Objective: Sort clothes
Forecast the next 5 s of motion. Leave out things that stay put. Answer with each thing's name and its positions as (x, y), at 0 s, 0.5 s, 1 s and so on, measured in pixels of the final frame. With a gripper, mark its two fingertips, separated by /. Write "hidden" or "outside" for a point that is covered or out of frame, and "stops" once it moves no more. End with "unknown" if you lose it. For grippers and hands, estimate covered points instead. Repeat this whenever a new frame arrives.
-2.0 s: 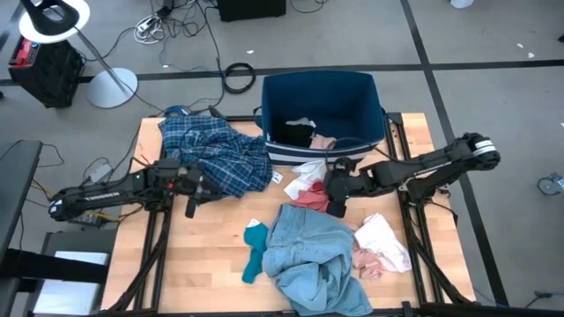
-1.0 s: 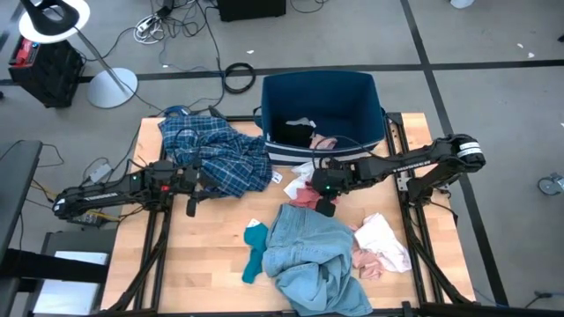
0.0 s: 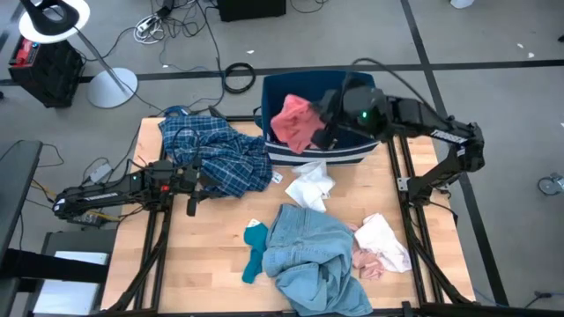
coral red cloth: (297, 123) (319, 95) (313, 136) (315, 140) stops
robot's right gripper: (310, 104)/(311, 104) (322, 91)/(323, 91) (321, 111)/(324, 108) (318, 116)/(322, 110) (328, 147)/(332, 141) (342, 168)/(345, 161) (346, 180)/(349, 174) (329, 188)/(332, 182) (320, 192)/(325, 184) (318, 191)/(324, 183) (312, 191)/(316, 185)

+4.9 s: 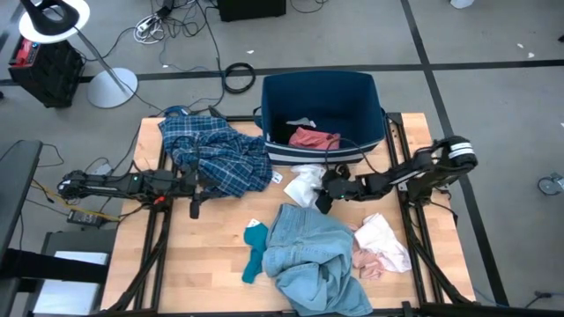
white cloth: (308, 186) (300, 182) (292, 179) (295, 154) (299, 124) (306, 119) (313, 129) (328, 131) (336, 130) stops
robot's right gripper: (314, 191)/(319, 183) (309, 188)/(310, 188) (298, 177)/(299, 177) (288, 148)/(288, 147) (300, 107)/(301, 106) (319, 110)/(319, 110) (319, 127)/(323, 123) (316, 126)/(322, 119) (324, 119)/(331, 114) (348, 145)/(353, 139) (365, 184)/(370, 178)

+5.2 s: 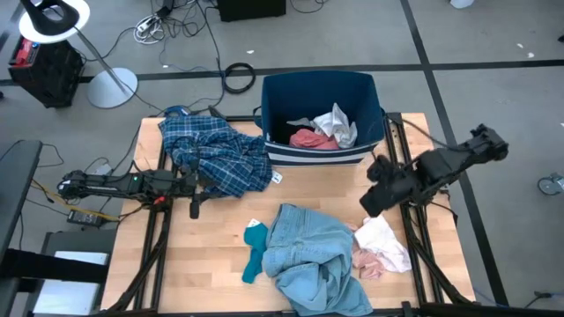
pale pinkish-white garment: (382, 242) (382, 242) (382, 242) (377, 234) (361, 198) (345, 161) (331, 120) (320, 113) (316, 134) stops
robot's right gripper: (367, 196)/(372, 191) (376, 215)/(383, 209) (376, 236)/(384, 230) (370, 230)/(371, 229) (366, 205)/(367, 205) (351, 160)/(351, 159) (328, 102)/(329, 102) (323, 104)/(326, 102) (312, 118)/(320, 113) (331, 128)/(337, 122) (329, 169)/(334, 158)

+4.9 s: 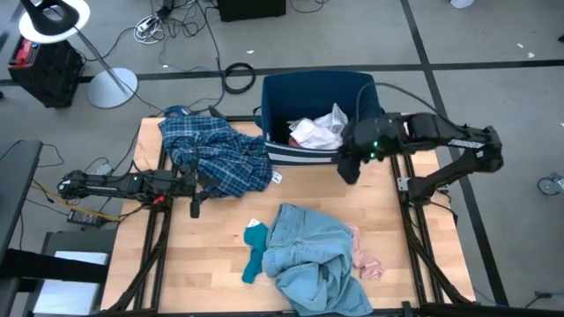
light blue jeans: (314, 262) (314, 262) (314, 262) (314, 262) (314, 262) (313, 261) (313, 259) (312, 252) (308, 226) (302, 183) (321, 158)
dusty pink cloth: (362, 254) (362, 254) (362, 254) (362, 254) (362, 254) (361, 253) (361, 253) (361, 253) (361, 252) (365, 252) (378, 257)
robot's right gripper: (331, 161)/(336, 152) (321, 202)/(325, 184) (316, 236)/(317, 219) (313, 250)/(312, 233) (314, 255)/(314, 239) (305, 249)/(304, 237) (305, 229)/(305, 229) (306, 196)/(306, 196) (298, 154)/(298, 154) (314, 81)/(314, 81) (348, 41)/(348, 41)

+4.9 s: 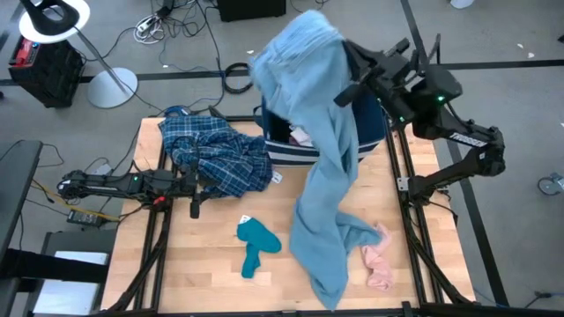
light blue jeans: (320, 153) (324, 176) (328, 199) (328, 200) (328, 202) (328, 203) (328, 203) (328, 203) (328, 203) (327, 203) (324, 198)
robot's right gripper: (346, 40)/(346, 40) (324, 84)/(324, 84) (301, 109)/(301, 109) (300, 132)/(301, 132) (298, 127)/(305, 122) (316, 111)/(325, 104) (341, 150)/(350, 141) (345, 190)/(353, 180) (340, 213)/(347, 203) (324, 219)/(328, 210) (312, 212)/(314, 208)

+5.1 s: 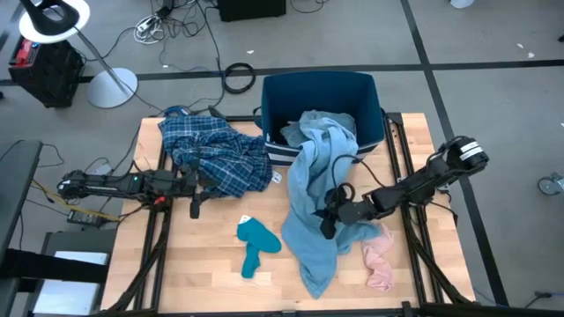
light blue jeans: (323, 197) (315, 191) (317, 145) (320, 99) (322, 100) (323, 113) (323, 122) (321, 126) stops
robot's right gripper: (312, 211)/(312, 210) (297, 192)/(298, 191) (297, 123)/(298, 122) (324, 45)/(325, 44) (338, 25)/(339, 25) (316, 85)/(317, 84) (310, 110)/(310, 110) (303, 116)/(303, 115) (296, 132)/(297, 131) (291, 133)/(295, 131) (308, 116)/(314, 111)

